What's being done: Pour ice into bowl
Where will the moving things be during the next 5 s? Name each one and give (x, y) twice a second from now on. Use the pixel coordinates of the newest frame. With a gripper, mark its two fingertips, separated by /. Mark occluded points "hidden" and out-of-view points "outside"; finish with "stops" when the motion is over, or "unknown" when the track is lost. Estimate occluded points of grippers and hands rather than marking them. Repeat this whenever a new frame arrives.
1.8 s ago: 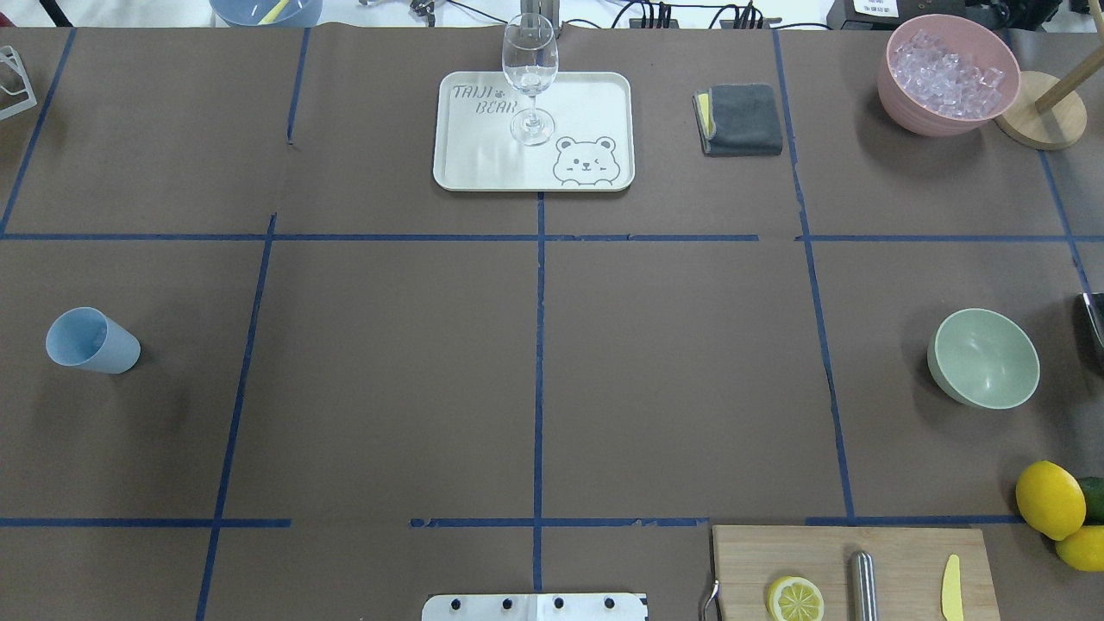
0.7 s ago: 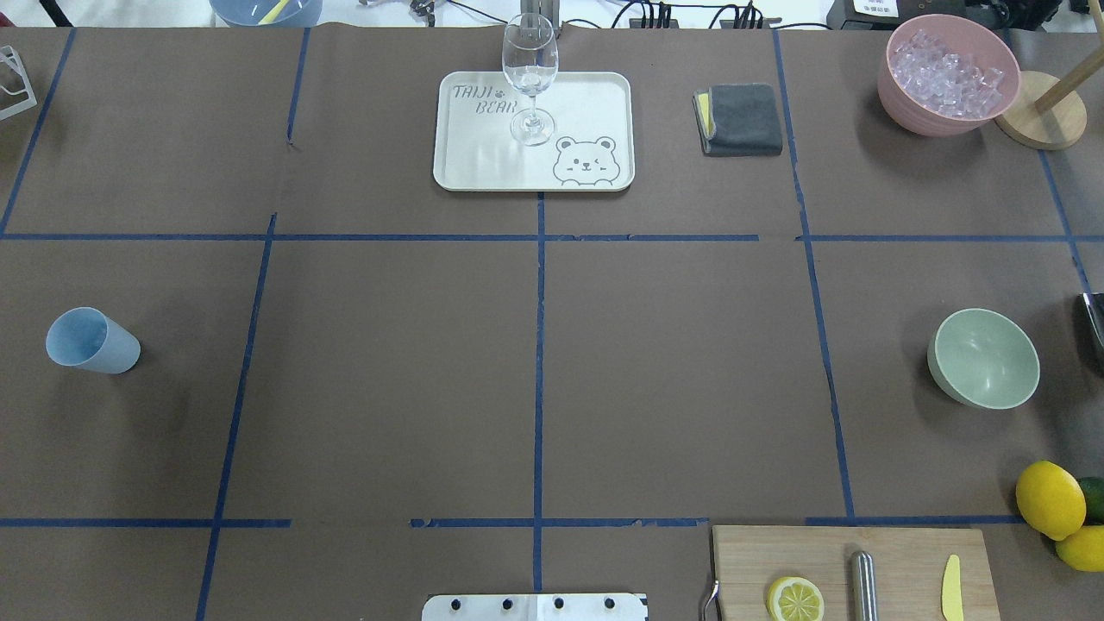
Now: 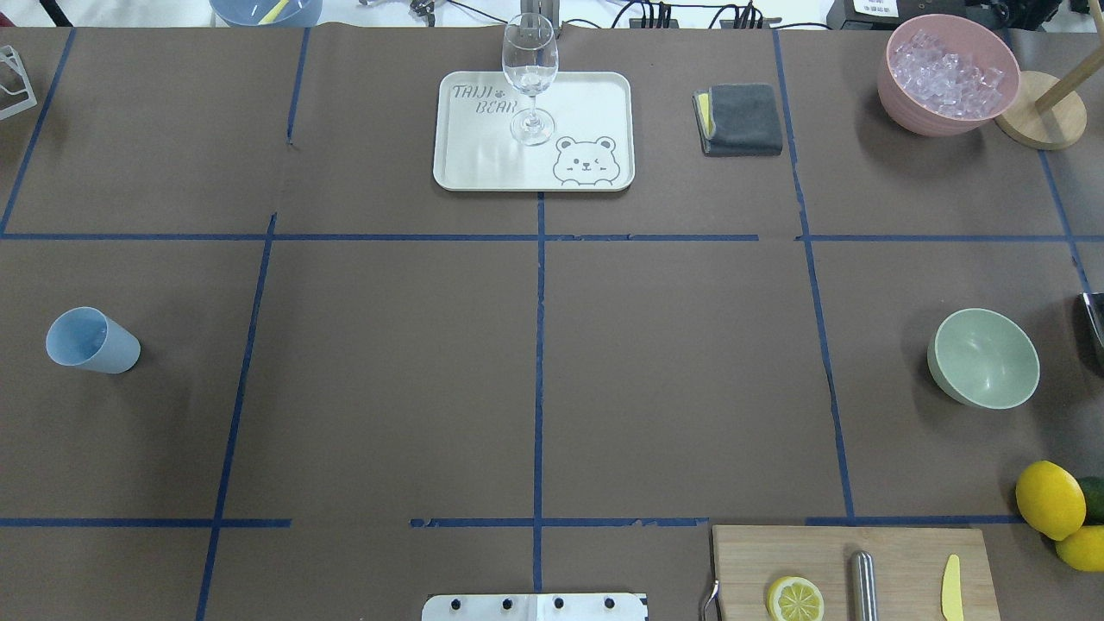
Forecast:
green bowl: (983, 359) (983, 359) (983, 359) (983, 359) (983, 359) (976, 352) (943, 320) (858, 268) (703, 278) (545, 294) (460, 322)
robot's right gripper: outside (1095, 278)/outside (1035, 315)/(1089, 310) (999, 337)/(1054, 334) (992, 353)/(1035, 350) (1006, 351)/(1009, 351) (979, 327)/(982, 327) (895, 281)/(897, 282) (757, 279)/(760, 281) (585, 314)/(589, 315) (496, 344)/(499, 345)

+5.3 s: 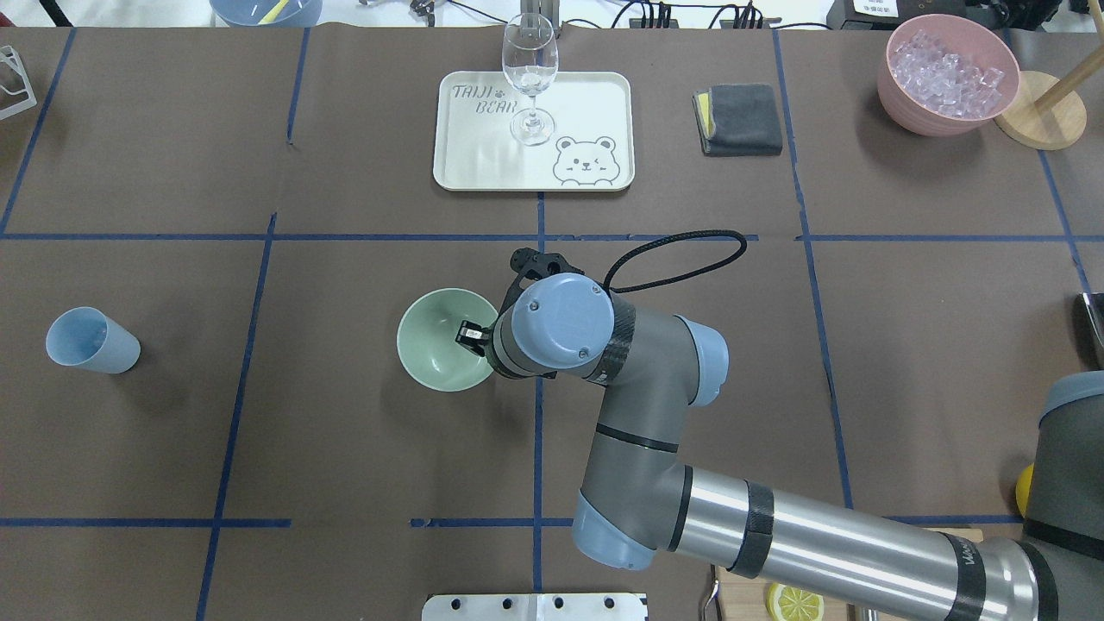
robot's left gripper: outside outside outside/(18, 216) outside/(44, 225) outside/(62, 269) outside/(43, 302) (11, 330)/(83, 341) (23, 361)/(94, 365) (20, 368)/(91, 371) (42, 370)/(113, 374) (61, 365)/(131, 368)
robot's right gripper: (494, 356)/(497, 358) (481, 355)/(498, 361) (470, 317)/(532, 344) (606, 256)/(667, 290) (686, 225)/(746, 257) (716, 220)/(777, 250) stops

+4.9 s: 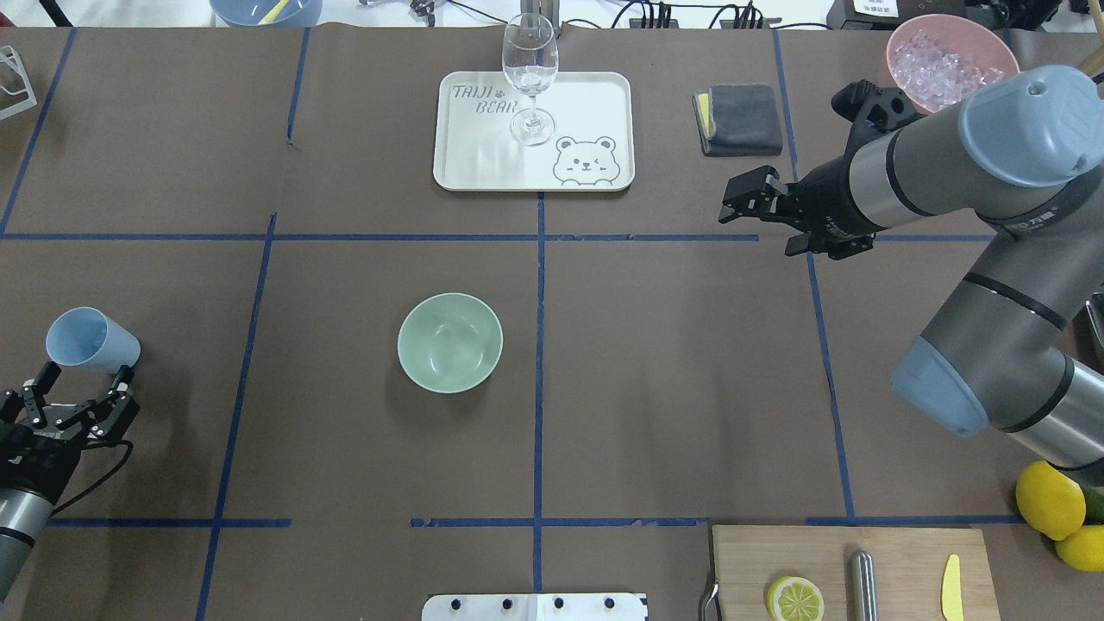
light blue cup: (91, 340) (91, 340) (90, 337) (87, 330) (83, 324) (88, 304) (158, 288) (263, 287) (382, 301) (397, 305) (380, 299)
ice cubes: hidden hidden hidden hidden hidden hidden (171, 295) (265, 296) (381, 306) hidden (431, 333)
robot's left gripper: (58, 365)/(128, 368) (64, 363)/(133, 365) (68, 345)/(136, 344) (67, 328)/(135, 325) (79, 320)/(131, 318) (94, 295)/(145, 303) (156, 265)/(210, 290) (252, 258)/(302, 291) (364, 264)/(395, 301) (396, 260)/(400, 296) (390, 257)/(373, 284)
robot's right gripper: (723, 217)/(784, 247) (727, 218)/(788, 248) (729, 214)/(790, 245) (730, 212)/(791, 242) (729, 211)/(790, 241) (732, 205)/(793, 236) (757, 186)/(817, 220) (808, 186)/(869, 218) (837, 201)/(898, 232) (848, 209)/(909, 240) (850, 211)/(911, 242)

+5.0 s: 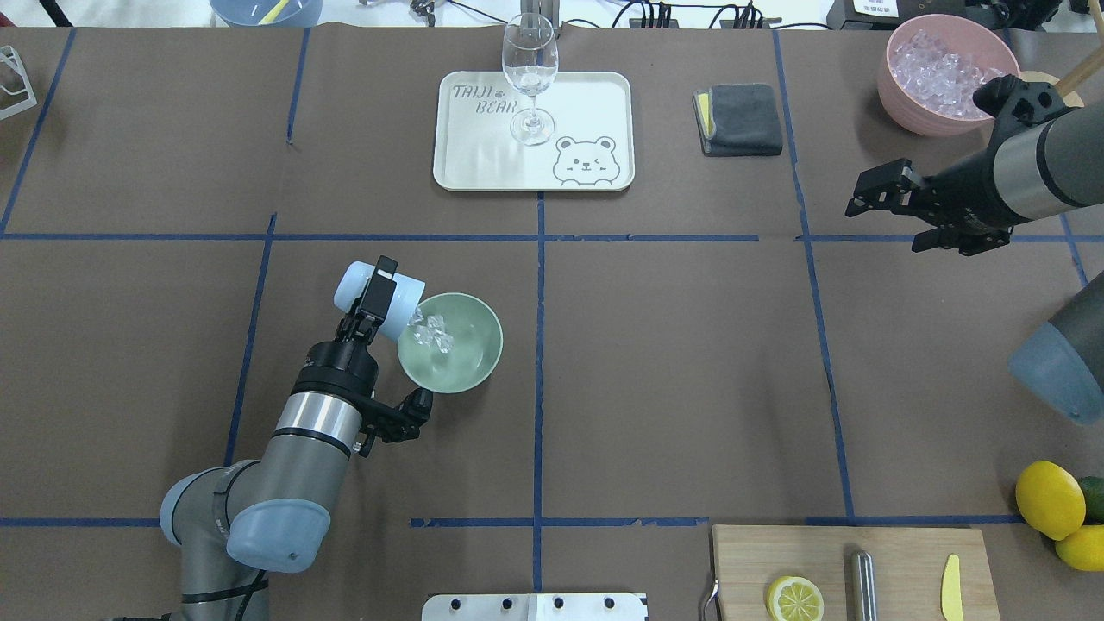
light blue cup: (380, 298) (375, 297) (359, 287) (352, 283) (313, 284) (285, 283) (243, 287) (148, 306) (96, 317) (65, 327) (68, 316)
ice cubes: (431, 333) (450, 348) stops
robot's left gripper: (390, 257)/(373, 284) (387, 254)/(361, 277) (371, 240)/(355, 267) (316, 236)/(330, 268) (295, 241)/(333, 272) (273, 248)/(326, 272) (233, 271)/(289, 285) (121, 293)/(179, 300) (59, 305)/(115, 310) (61, 319)/(115, 326) (67, 306)/(119, 311)

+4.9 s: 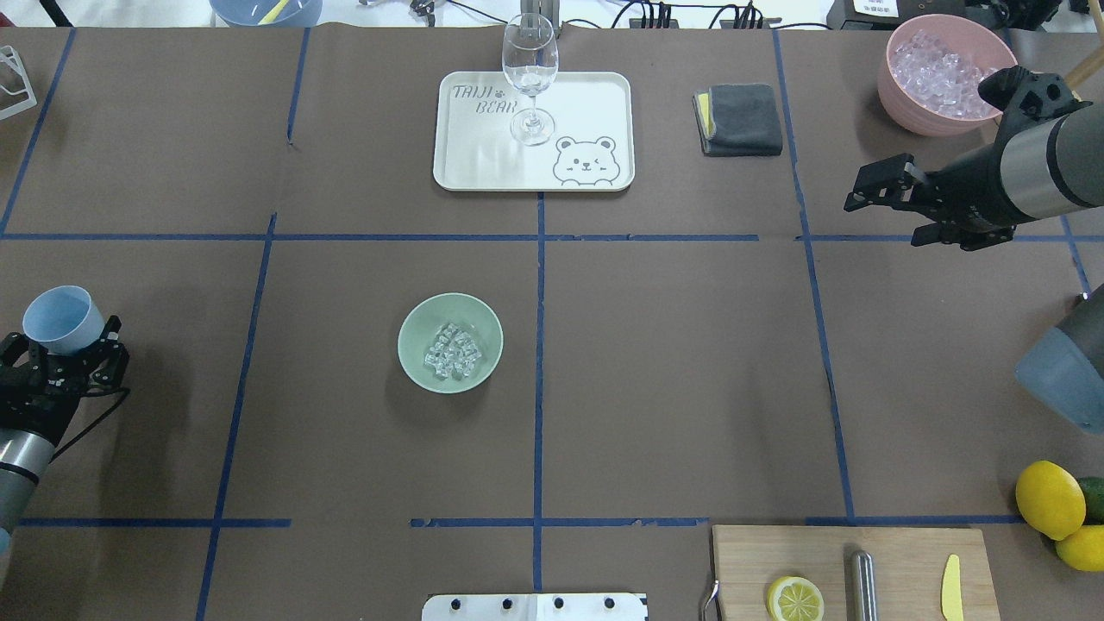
light blue cup: (66, 321) (74, 305) (73, 302) (79, 303) (83, 304) (88, 309) (88, 320) (83, 323) stops
robot's left gripper: (61, 312)/(114, 318) (67, 297)/(118, 299) (76, 297)/(126, 298) (80, 298)/(129, 299) (78, 299)/(130, 300) (84, 304)/(152, 311) (51, 319)/(120, 333) (47, 347)/(112, 372) (12, 364)/(68, 409) outside outside
robot's right gripper: (848, 205)/(910, 237) (847, 204)/(908, 235) (844, 201)/(906, 233) (844, 201)/(906, 233) (843, 201)/(905, 232) (843, 200)/(904, 232) (842, 200)/(904, 232) (842, 201)/(904, 233) (842, 200)/(903, 232) (800, 197)/(861, 231) (697, 244)/(758, 278)

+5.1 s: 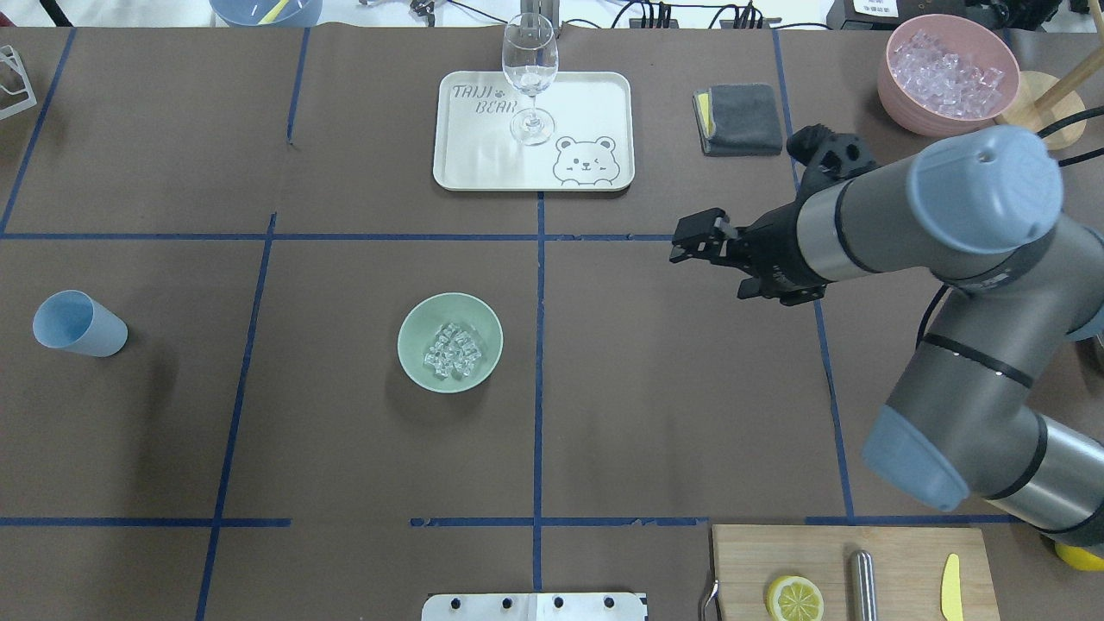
green bowl: (450, 343) (450, 343) (450, 343) (441, 342) (431, 339) (430, 336) (431, 334) (441, 332) (629, 323) (752, 319) (888, 323)
ice cubes: (452, 350) (452, 350) (452, 350) (445, 350) (438, 349) (435, 347) (434, 345) (442, 343) (621, 332) (735, 330) (868, 332)
robot's right gripper: (661, 265)/(724, 296) (548, 332)/(617, 355) (448, 329)/(512, 351) (440, 325)/(497, 346) (441, 320)/(499, 341) (455, 328)/(509, 347) (469, 340)/(496, 349) (503, 345)/(505, 346) (662, 329)/(665, 330) (871, 322)/(874, 322) (964, 322)/(967, 322)

